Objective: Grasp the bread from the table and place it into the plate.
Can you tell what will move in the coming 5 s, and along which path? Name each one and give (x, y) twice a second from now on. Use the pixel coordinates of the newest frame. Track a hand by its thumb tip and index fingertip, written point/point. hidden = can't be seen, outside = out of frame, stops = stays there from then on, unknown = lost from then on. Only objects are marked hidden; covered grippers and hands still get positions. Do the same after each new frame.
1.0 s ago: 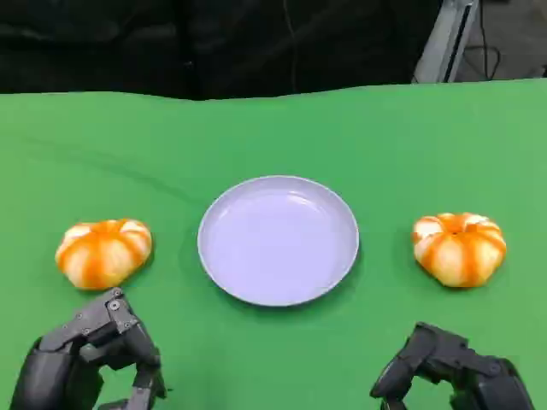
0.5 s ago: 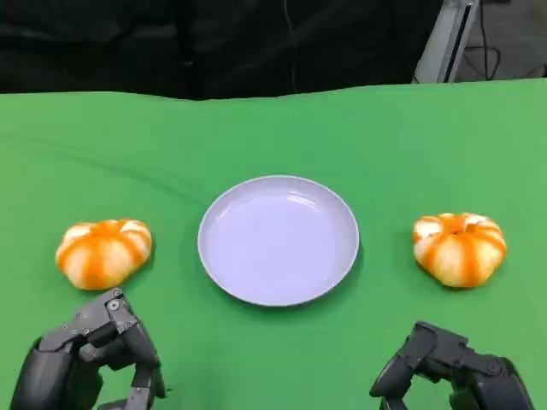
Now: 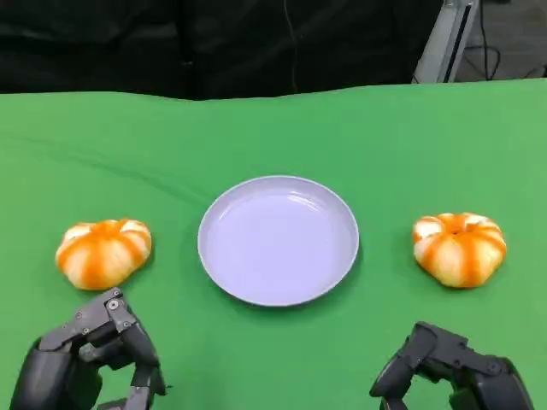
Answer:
orange striped bread bun: (103, 254) (103, 254) (103, 254) (103, 254) (103, 254) (110, 254) (148, 211) (224, 184) (277, 194) (279, 227) (278, 246)
left robot hand: (166, 387)/(162, 393) (176, 356)/(180, 266) (161, 328)/(161, 244) (147, 299)/(141, 222) (136, 282)/(126, 226) (129, 276)/(126, 229) (158, 237)/(162, 184) (225, 214)/(238, 158) (273, 224)/(294, 170) (275, 250)/(295, 183) (264, 267)/(277, 190)

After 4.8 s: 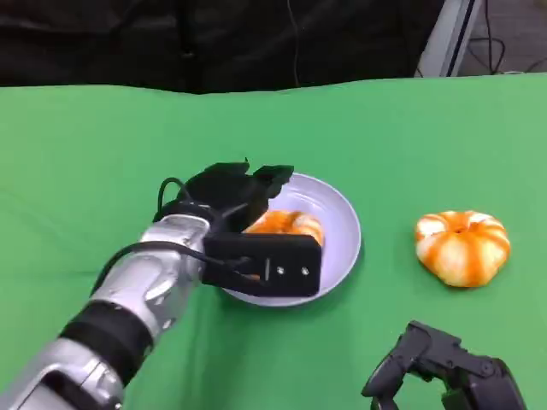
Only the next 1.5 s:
left robot hand: (278, 256)/(291, 172) (244, 284)/(256, 217) (209, 312)/(220, 262) (175, 340)/(185, 307)

